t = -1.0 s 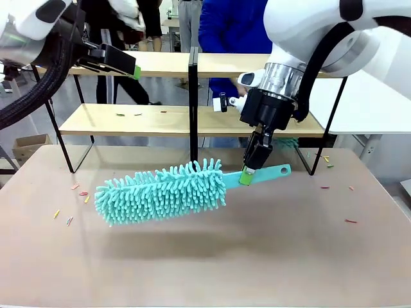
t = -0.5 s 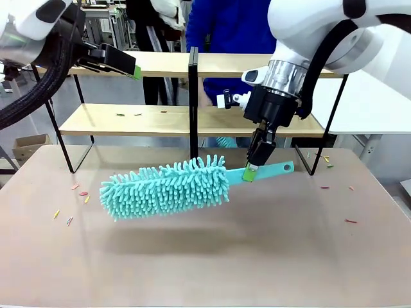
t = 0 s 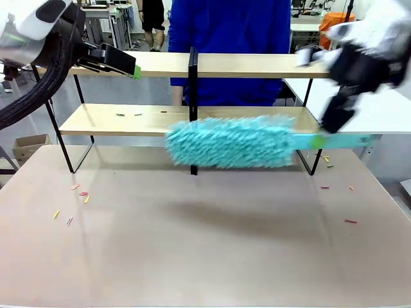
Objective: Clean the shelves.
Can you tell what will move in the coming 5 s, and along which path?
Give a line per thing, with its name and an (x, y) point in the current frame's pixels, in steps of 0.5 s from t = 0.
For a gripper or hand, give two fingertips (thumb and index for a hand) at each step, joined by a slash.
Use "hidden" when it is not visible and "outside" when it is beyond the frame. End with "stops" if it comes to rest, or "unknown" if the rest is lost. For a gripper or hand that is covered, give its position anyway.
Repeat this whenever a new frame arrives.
turquoise duster with flat handle: (252, 142) (381, 96) hidden (403, 31) (403, 31) (403, 32) (363, 126) (314, 181) (320, 181) (318, 202) (312, 241)
fluffy turquoise duster: hidden hidden hidden (167, 83) (163, 85) (127, 92) (100, 122) (133, 101) (180, 127) hidden hidden
small green scrap: (120, 115) (120, 115) (120, 115) (120, 115) (120, 115) hidden hidden (39, 273) stops
thin dark scrap: (138, 115) (138, 115) (138, 115) (138, 115) (134, 116) (111, 119) (70, 177) (53, 213) (51, 218) stops
small reddish scrap: (164, 112) (164, 112) (164, 112) (164, 112) (164, 112) hidden hidden (56, 201) stops
hand on the left: (183, 124)/(179, 131) (180, 142)/(177, 147) (175, 123)/(171, 129) (155, 51)/(150, 57) (157, 50)/(152, 55) (124, 53)/(117, 58) (116, 66)/(109, 70) (127, 75)/(120, 80) (157, 104)/(152, 110) (177, 136)/(173, 141) (180, 142)/(176, 147)
hand on the right: outside (250, 143)/(256, 148) (251, 142)/(256, 147) (247, 136)/(250, 140) outside outside outside outside (245, 137)/(249, 142) (242, 141)/(247, 146) (242, 142)/(247, 147)
robot's left gripper: (138, 73)/(102, 66) (138, 72)/(102, 65) (138, 73)/(102, 66) (138, 73)/(102, 66) (138, 73)/(102, 66) (138, 73)/(102, 66) (142, 100)/(117, 104) (45, 103)/(59, 131) (41, 108)/(60, 139) (60, 123)/(68, 152) (56, 121)/(67, 151)
robot's right gripper: (323, 145)/(323, 146) outside outside outside outside outside outside (381, 199)/(382, 203) (388, 196)/(388, 199) (386, 213)/(387, 216) (380, 207)/(388, 225)

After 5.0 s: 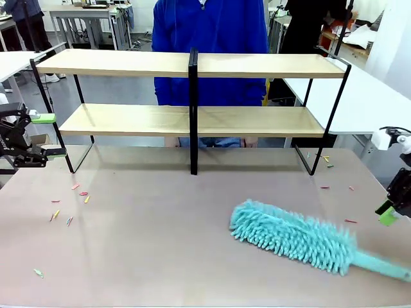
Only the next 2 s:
fluffy turquoise duster: hidden (182, 139) (191, 140) (202, 139) (201, 139)
hand on the left: (180, 142)/(176, 147) (180, 138)/(177, 144) (187, 130)/(183, 136) (194, 120)/(190, 126) (194, 119)/(191, 125)
hand on the right: (242, 142)/(247, 147) (243, 139)/(245, 143) (250, 137)/(252, 142) (257, 137)/(259, 142) (257, 138)/(259, 142)
robot's right gripper: (380, 207)/(388, 225) (403, 202)/(408, 205) outside outside outside

